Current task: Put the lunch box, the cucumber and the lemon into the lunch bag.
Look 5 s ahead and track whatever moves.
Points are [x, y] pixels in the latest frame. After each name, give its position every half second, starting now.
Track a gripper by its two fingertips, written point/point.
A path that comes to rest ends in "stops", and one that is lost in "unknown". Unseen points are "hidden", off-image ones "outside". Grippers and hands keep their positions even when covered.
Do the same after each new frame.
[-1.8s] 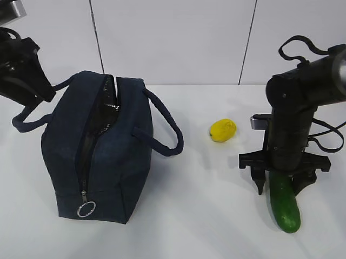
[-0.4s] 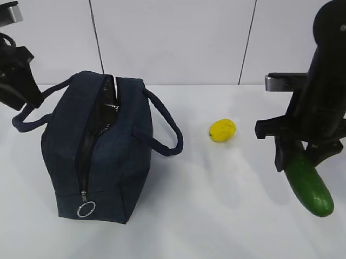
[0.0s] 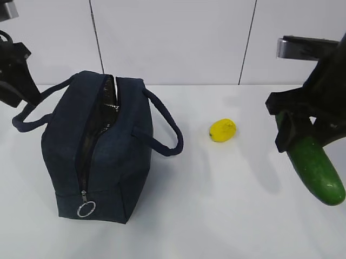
green cucumber: [308, 156] [278, 145] [238, 116] [172, 54] [137, 65] [117, 77] [97, 89] [101, 112] [105, 132] [99, 138] [99, 140]
robot's left gripper: [26, 104]/[41, 102] [22, 100]/[37, 98] [23, 100]/[38, 97] [36, 95]/[51, 90] [46, 93]/[60, 86] [58, 105]/[71, 99] [65, 108]/[66, 108] [62, 111]/[62, 111] [61, 111]/[61, 111] stops
robot's right gripper: [280, 147]/[302, 148] [243, 140]/[263, 144] [208, 110]/[225, 118] [154, 28]/[166, 47] [118, 47]/[129, 62] [94, 58]/[106, 72] [84, 76]/[97, 88] [86, 102]/[98, 112] [95, 118]/[109, 126] [83, 116]/[108, 132] [88, 105]/[109, 119]

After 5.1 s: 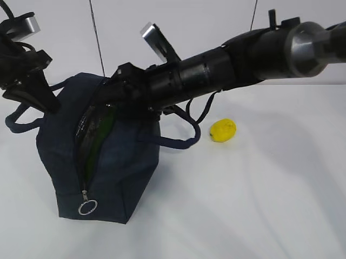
green cucumber: [99, 140] [95, 143] hidden hidden hidden hidden [92, 145] stops
robot's right gripper: [95, 100]/[116, 113] [126, 89]/[149, 91] [182, 75]/[204, 85] [232, 70]/[259, 79] [245, 70]/[274, 80] [240, 75]/[267, 89] [224, 103]/[246, 119] [217, 110]/[236, 126] [213, 120]/[231, 134] [211, 126]/[229, 140] [213, 126]/[231, 139]

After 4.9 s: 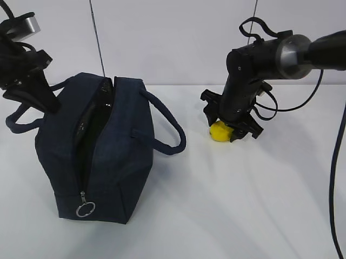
yellow lemon: [222, 130] [222, 131] [224, 133] [225, 136] [195, 105] [165, 75] [132, 75] [110, 94] hidden hidden hidden
robot's left gripper: [60, 111]/[60, 111] [60, 111]/[60, 111] [60, 111]/[60, 111] [59, 112]/[59, 112] [58, 112]/[58, 112] [50, 115]/[50, 115] stops
robot's right gripper: [213, 126]/[231, 139] [212, 128]/[229, 142] [214, 132]/[230, 144] [218, 139]/[233, 146] [207, 113]/[223, 114] [165, 72]/[181, 79] [110, 82]/[129, 89] [88, 99]/[110, 106] [87, 103]/[117, 111] [96, 85]/[123, 89] [111, 62]/[139, 66]

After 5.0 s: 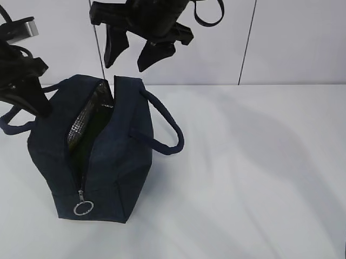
navy lunch bag: [92, 147] [92, 147] [93, 147] [96, 147] [109, 146] [134, 144] [158, 142] [165, 144] stops
yellow lemon: hidden hidden hidden hidden [120, 144] [139, 145] [157, 146] [166, 146] stops
pale green lunch box: hidden hidden hidden hidden [127, 147] [145, 146] [164, 144] [170, 145] stops
robot's left gripper: [49, 115]/[49, 115] [49, 115]/[50, 115] [50, 115]/[50, 115] [51, 115]/[51, 115] [77, 114]/[77, 114] [108, 107]/[108, 107] [124, 108]/[124, 108] [130, 113]/[141, 107] [128, 105]/[143, 97] [105, 108]/[119, 104] [100, 101]/[113, 98]
robot's right gripper: [111, 62]/[139, 66] [125, 92]/[153, 95] [125, 117]/[151, 118] [134, 121]/[144, 121] [155, 112]/[156, 112] [190, 100]/[190, 100] [197, 109]/[198, 109] [185, 112]/[200, 108] [175, 111]/[199, 106] [199, 77]/[224, 68] [200, 92]/[224, 82]

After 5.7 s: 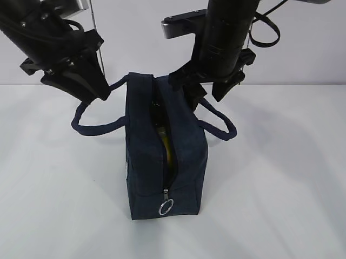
robot's left gripper: [97, 102]/[110, 99] [81, 92]/[95, 90] [67, 63]/[79, 61] [49, 84]/[62, 84] [23, 115]/[38, 115] [30, 156]/[42, 162] outside outside outside [22, 171]/[31, 178] [33, 154]/[42, 160]
robot's right gripper: [190, 108]/[213, 99] [196, 86]/[220, 77] [201, 61]/[227, 52] [216, 53]/[244, 44] [278, 61]/[310, 50] [326, 101]/outside [330, 166]/outside [317, 193]/[334, 163] [293, 221]/[311, 189] [285, 220]/[306, 196] [263, 240]/[282, 213]

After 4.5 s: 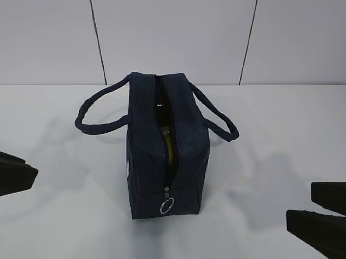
robot's left gripper: [22, 171]/[31, 179] [33, 154]/[42, 160] [33, 152]/[43, 158] [32, 151]/[41, 157] [44, 153]/[53, 159] [59, 153]/[68, 159] stops
robot's right gripper: [286, 220]/[307, 196] [263, 239]/[283, 213] [296, 229]/[322, 211] [247, 177]/[271, 160] [232, 198]/[254, 178] [199, 228]/[221, 204] [169, 243]/[189, 219] [154, 242]/[175, 221] [150, 224]/[173, 209] [151, 219]/[174, 208] [150, 215]/[174, 206]

